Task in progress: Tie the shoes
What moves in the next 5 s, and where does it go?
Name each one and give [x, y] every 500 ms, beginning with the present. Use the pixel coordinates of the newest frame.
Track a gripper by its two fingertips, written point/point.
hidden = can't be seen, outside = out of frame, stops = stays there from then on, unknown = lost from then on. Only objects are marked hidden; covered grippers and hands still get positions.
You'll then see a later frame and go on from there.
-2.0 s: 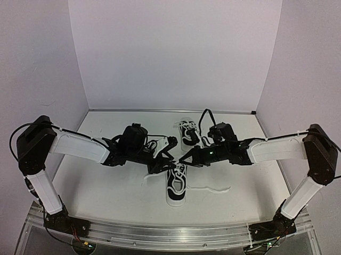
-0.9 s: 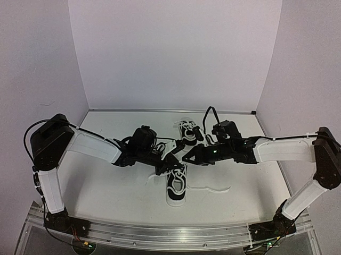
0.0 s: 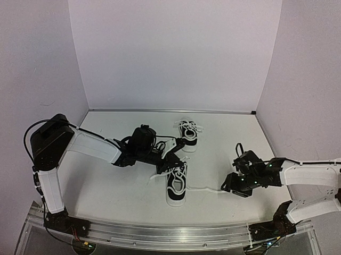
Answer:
white shoelace: [183, 177] [182, 176] [182, 176] [182, 172] [178, 165] [176, 163] [176, 167] [175, 169] [174, 170] [173, 170] [170, 171]
left gripper: [183, 165]/[182, 163] [183, 165]/[182, 163] [183, 165]/[182, 163] [182, 167]/[181, 165] [181, 170]/[180, 168] [180, 171]/[179, 169] [180, 171]/[179, 169] [181, 170]/[180, 168] [181, 170]/[180, 168] [181, 169]/[180, 167] [162, 160]/[161, 158]
right gripper: [221, 188]/[224, 191] [210, 183]/[213, 185] [211, 183]/[214, 185] [208, 157]/[211, 159] [184, 123]/[186, 125] [174, 119]/[176, 122] [181, 138]/[183, 141] [179, 152]/[182, 156] [177, 165]/[181, 170] stops

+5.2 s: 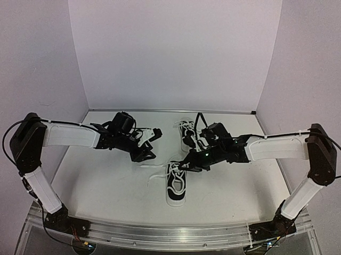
white shoelace: [169, 171] [169, 171] [168, 171] [165, 171] [170, 174] [176, 177] stops
left gripper: [156, 157]/[155, 155] [151, 171]/[150, 169] [143, 162]/[142, 160] [136, 166]/[135, 164] [169, 186]/[168, 184] [203, 199]/[202, 197] [209, 200]/[209, 195] [200, 200]/[202, 191] [181, 190]/[180, 179] [161, 172]/[154, 161] [170, 173]/[165, 162]
right gripper: [178, 167]/[179, 169] [178, 167]/[179, 169] [178, 167]/[180, 169] [180, 166]/[181, 169] [181, 164]/[182, 166] [182, 161]/[183, 163] [182, 160]/[183, 163] [181, 161]/[182, 163] [173, 165]/[174, 167] [159, 171]/[161, 173] [172, 153]/[173, 155]

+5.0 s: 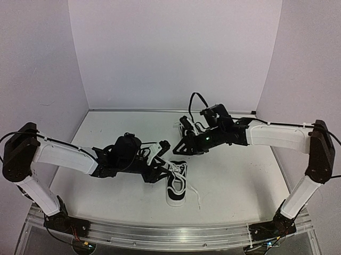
left gripper: [171, 173]/[166, 163] [173, 168]/[165, 157] [171, 167]/[163, 156] [170, 168]/[163, 159] [167, 171]/[165, 167] [165, 172]/[160, 162] [171, 170]/[167, 161] [166, 173]/[165, 172] [167, 173]/[165, 170] [171, 173]/[170, 169] [174, 176]/[174, 171]
right gripper: [173, 151]/[174, 154] [175, 164]/[176, 166] [175, 165]/[176, 167] [176, 166]/[177, 168] [177, 165]/[178, 167] [177, 167]/[178, 169] [178, 167]/[179, 170] stops

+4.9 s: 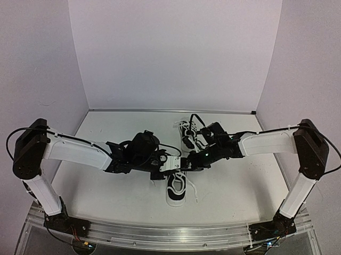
left gripper: [175, 173]/[174, 169] [172, 182]/[172, 178] [172, 175]/[171, 171] [170, 178]/[170, 173] [165, 185]/[166, 181] [165, 177]/[165, 173] [167, 176]/[167, 172] [170, 175]/[170, 171] [174, 174]/[174, 169] [175, 174]/[174, 169] [167, 174]/[167, 169]

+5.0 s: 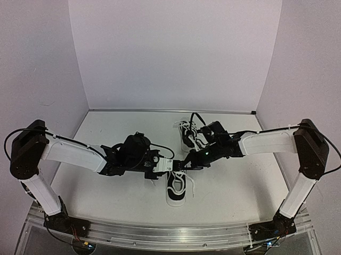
left gripper: [167, 174]/[166, 169] [168, 177]/[168, 172] [169, 176]/[169, 172] [169, 176]/[169, 172] [171, 173]/[171, 169] [175, 170]/[174, 167] [178, 169]/[176, 166] stops
right gripper: [180, 167]/[181, 169] [180, 167]/[181, 169] [180, 167]/[181, 169] [180, 167]/[181, 169] [180, 167]/[181, 169] [179, 166]/[180, 169] [178, 165]/[180, 168] [178, 168]/[180, 171] [186, 158]/[187, 160] [183, 164]/[184, 167] [179, 168]/[180, 170]

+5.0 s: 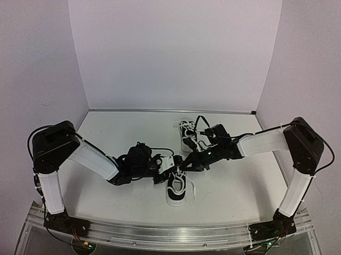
left gripper: [178, 170]/[177, 167] [178, 170]/[177, 167] [178, 171]/[177, 165] [174, 172]/[173, 164] [167, 171]/[165, 163] [173, 168]/[171, 161] [169, 169]/[168, 165] [165, 170]/[165, 168] stops
right gripper: [179, 168]/[180, 170] [179, 168]/[180, 170] [180, 169]/[181, 171] [181, 168]/[182, 171] [182, 167]/[183, 170] [183, 168]/[184, 171] [185, 166]/[186, 169] [189, 169]/[190, 171] [196, 172]/[197, 174] [198, 172]/[199, 174] [199, 173]/[200, 175]

